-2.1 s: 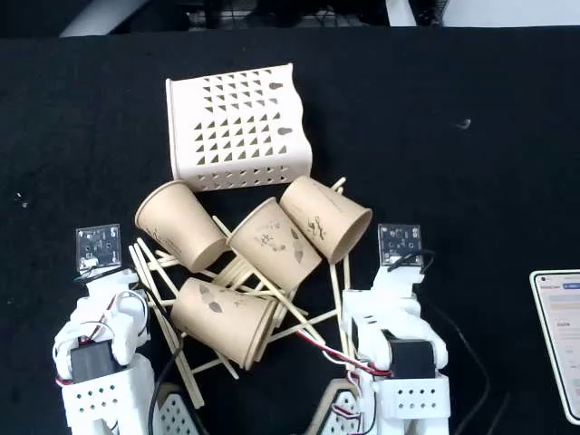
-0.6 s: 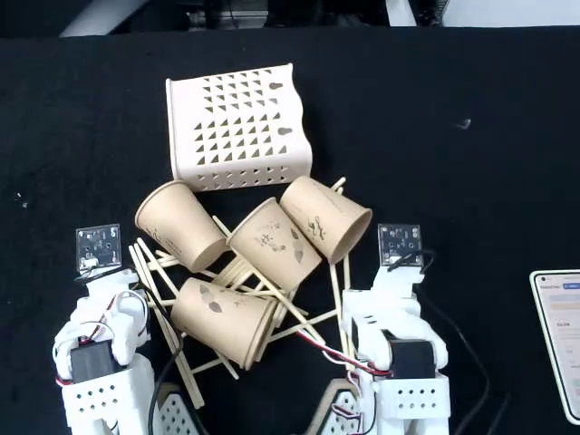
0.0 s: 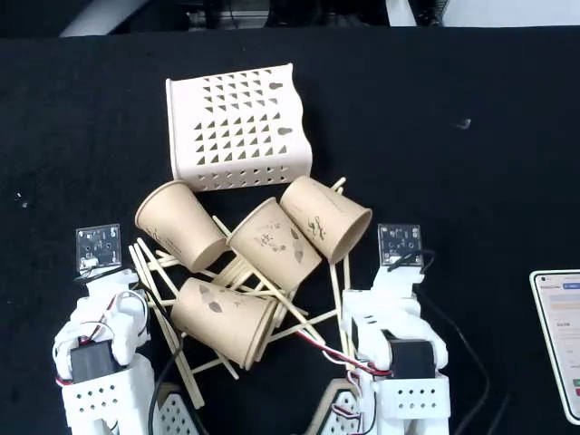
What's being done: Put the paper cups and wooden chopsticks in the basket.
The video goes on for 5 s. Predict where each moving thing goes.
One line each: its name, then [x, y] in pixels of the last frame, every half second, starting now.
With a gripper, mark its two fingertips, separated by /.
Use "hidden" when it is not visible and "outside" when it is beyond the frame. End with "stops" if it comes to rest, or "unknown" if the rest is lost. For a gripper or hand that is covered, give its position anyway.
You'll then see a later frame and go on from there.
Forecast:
beige plastic basket: [237, 129] [237, 129] [237, 129] [237, 129] [237, 129] [237, 129] [237, 129] [218, 124] [168, 114] [118, 104] [110, 101]
nested pair of brown paper cups: [225, 322] [225, 322] [226, 322] [230, 325] [231, 334] [233, 343] stops
left gripper: [138, 324]/[145, 328] [138, 324]/[145, 328] [139, 324]/[146, 328] [137, 308]/[144, 312] [96, 228]/[105, 232] [55, 147]/[66, 152] [108, 121]/[105, 128] [179, 126]/[159, 136] outside outside outside
right gripper: [367, 326]/[377, 326] [367, 326]/[377, 326] [367, 326]/[377, 326] [375, 314]/[390, 313] [413, 253]/[455, 249] [451, 192]/[520, 184] [420, 159]/[479, 154] [370, 157]/[408, 156] [362, 174]/[398, 172] [353, 191]/[387, 189] [352, 196]/[385, 193]

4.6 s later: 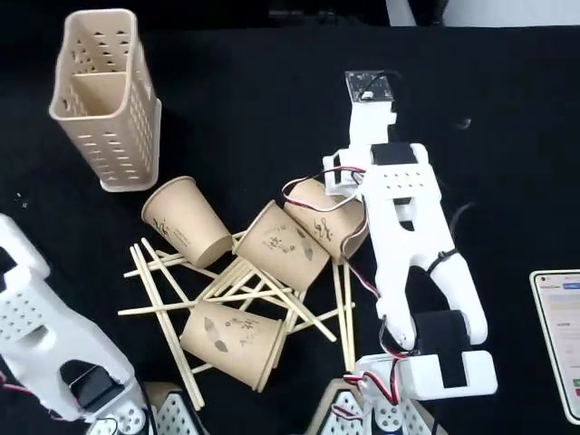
beige plastic basket: [108, 101] [110, 101] [137, 108] [188, 124] [205, 133] stops
brown paper cup: [328, 220] [328, 220] [328, 221] [328, 222] [329, 223] [330, 224] [329, 224] [328, 224] [319, 180] [309, 137] [248, 90]
brown paper cup: [281, 247] [281, 247] [281, 247] [280, 248] [280, 248] [280, 248] [280, 248] [280, 248] [273, 253] [266, 257] [266, 257]
brown paper cup: [187, 222] [187, 222] [187, 222] [186, 226] [185, 233] [184, 232] [184, 232] [185, 232] [182, 233] stops
wooden chopstick: [274, 280] [274, 280] [274, 280] [274, 280] [274, 280] [274, 280] [274, 280] [274, 280] [268, 285] [262, 290] [262, 290]
wooden chopstick: [205, 302] [205, 302] [205, 302] [205, 302] [205, 302] [204, 302] [204, 302] [203, 302] [198, 306] [194, 311] [194, 311]
left gripper: outside outside [116, 109]/[106, 115] [147, 101]/[134, 109] [165, 91]/[154, 99] [144, 100]/[140, 110] [127, 158]/[128, 168] [111, 217]/[115, 227] [112, 220]/[117, 229] stops
right gripper: [352, 195]/[385, 192] [352, 196]/[385, 193] [352, 198]/[385, 195] [352, 199]/[385, 197] [353, 201]/[386, 198] [353, 211]/[383, 206] [349, 229]/[369, 219] [344, 247]/[356, 232] [343, 184]/[354, 177] [341, 122]/[353, 122] [277, 79]/[288, 79]

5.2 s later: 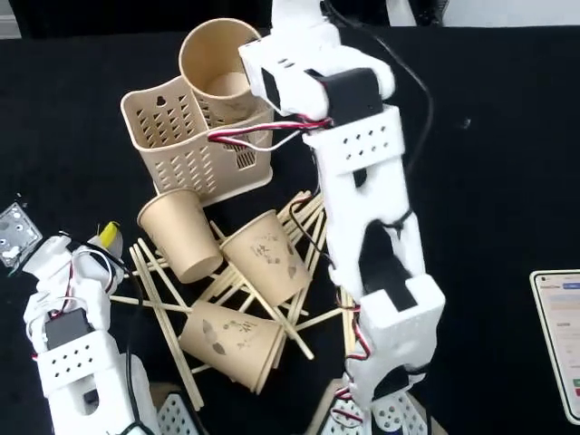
brown paper cup: [224, 72] [229, 93] [232, 105] stops
brown paper cup: [266, 257] [266, 257] [266, 258] [275, 267] [291, 286] [302, 298] [304, 300] [304, 301] [306, 319] [306, 324] [306, 324]
wooden chopstick: [262, 290] [262, 290] [262, 290] [264, 293] [267, 300] [267, 302] [267, 302] [267, 302] [264, 303] stops
right gripper: [251, 62]/[262, 62] [263, 100]/[282, 93] [265, 161]/[288, 151] [263, 231]/[282, 221] [280, 255]/[294, 244] [300, 260]/[311, 250] [301, 253]/[313, 243] [300, 256]/[312, 247] [304, 257]/[315, 247] [313, 254]/[324, 243] [318, 279]/[325, 260]

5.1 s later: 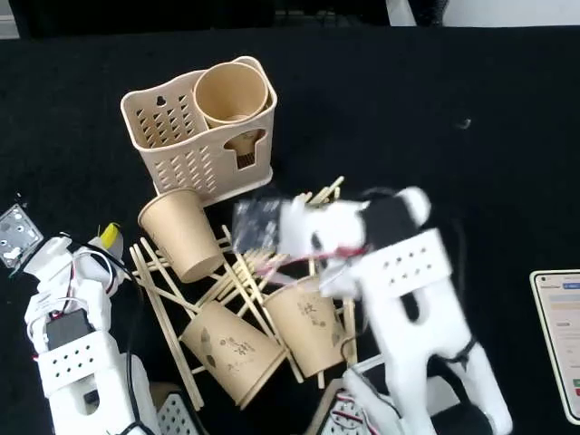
brown paper cup: [306, 324] [308, 325] [309, 326] [311, 329] [316, 328] [317, 327] [327, 296] [344, 244] [330, 186] [309, 127] [288, 68]
nested pair of brown paper cups: [234, 353] [234, 353] [234, 353] [234, 355] [234, 355] [234, 355] [230, 355] [223, 355] stops
right gripper: [319, 285]/[324, 265] [303, 295]/[308, 272] [297, 303]/[298, 279] [300, 305]/[302, 280] [307, 302]/[312, 279] [312, 301]/[319, 281] [325, 282]/[332, 267] [344, 251]/[351, 241] [327, 201]/[334, 192] [301, 146]/[309, 138] [275, 91]/[283, 83]

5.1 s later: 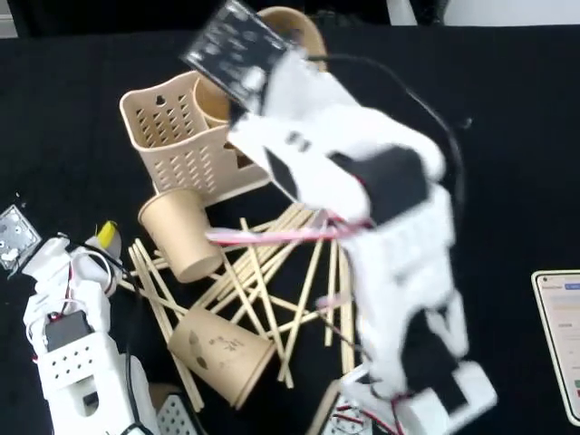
brown paper cup: [284, 56] [247, 67] [236, 81] [231, 96] [231, 97] [231, 97] [231, 97] [231, 97] [231, 97] hidden hidden
nested pair of brown paper cups: [222, 355] [222, 355] [222, 355] [223, 354] [223, 353] [223, 353] [220, 361] [232, 360] [243, 275] [208, 116] [210, 79]
wooden chopstick: [195, 318] [195, 318] [195, 317] [195, 315] [195, 315] [195, 315] [194, 316] [191, 323] [189, 329] [192, 317] [192, 314]
right gripper: [270, 80]/[278, 73] [238, 86]/[248, 77] [240, 124]/[257, 108] [251, 182]/[278, 155] [274, 335]/[286, 292] [260, 362]/[264, 309] [252, 369]/[250, 335] [270, 362]/[275, 349] [273, 269]/[283, 262] [241, 96]/[254, 92] [237, 60]/[250, 57]

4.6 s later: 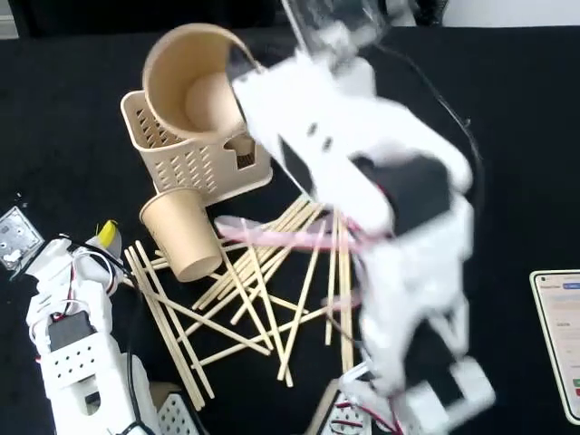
nested pair of brown paper cups: [201, 84] [212, 78] [220, 76] [224, 81] [228, 87] stops
brown paper cup: [180, 234] [180, 234] [180, 234] [180, 234] [180, 234] [180, 234] [192, 237] [220, 269] [258, 312] [261, 368] [258, 404]
wooden chopstick: [266, 302] [266, 302] [266, 302] [266, 302] [266, 302] [266, 302] [266, 302] [275, 302] [299, 303] [304, 304] [304, 304]
left gripper: [111, 220]/[118, 228] [111, 220]/[118, 228] [111, 219]/[118, 227] [112, 214]/[118, 224] [114, 210]/[119, 221] [125, 200]/[126, 211] [150, 194]/[149, 205] [188, 239]/[180, 248] [239, 277]/[230, 286] [255, 299]/[246, 308] [246, 307]/[238, 316]
right gripper: [235, 62]/[248, 58] [238, 60]/[250, 57] [247, 84]/[260, 80] [267, 146]/[283, 140] [287, 209]/[306, 201] [300, 245]/[319, 237] [304, 256]/[322, 249] [304, 256]/[322, 249] [364, 240]/[382, 241] [379, 236]/[397, 239] [379, 236]/[397, 239]

